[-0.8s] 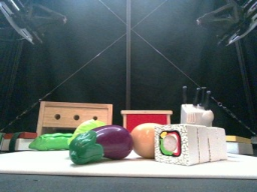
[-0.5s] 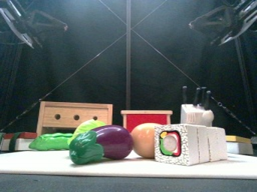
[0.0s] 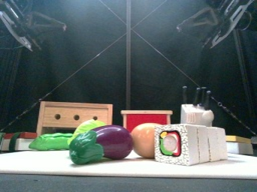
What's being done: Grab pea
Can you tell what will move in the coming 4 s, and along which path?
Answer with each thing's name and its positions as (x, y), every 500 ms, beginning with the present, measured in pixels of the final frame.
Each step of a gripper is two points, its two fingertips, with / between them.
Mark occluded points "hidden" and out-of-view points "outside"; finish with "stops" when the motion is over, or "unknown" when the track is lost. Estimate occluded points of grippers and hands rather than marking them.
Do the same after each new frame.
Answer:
green toy pea pod: (53, 142) (53, 142) (53, 142) (53, 142) (53, 142) (53, 142) (53, 142) (55, 136) (58, 130)
robot's left gripper: (61, 24)/(60, 24) (69, 59)/(65, 50) (65, 72)/(64, 61) (63, 77)/(63, 67) (59, 93)/(60, 86) (58, 118)/(61, 114) (59, 131)/(63, 131) (58, 140)/(63, 141) (60, 138)/(64, 139)
robot's right gripper: (182, 25)/(182, 25) (183, 31)/(183, 32) (184, 40)/(184, 40) (183, 42)/(183, 43) (183, 44)/(183, 44) (183, 46)/(183, 46) (182, 53)/(182, 53) stops

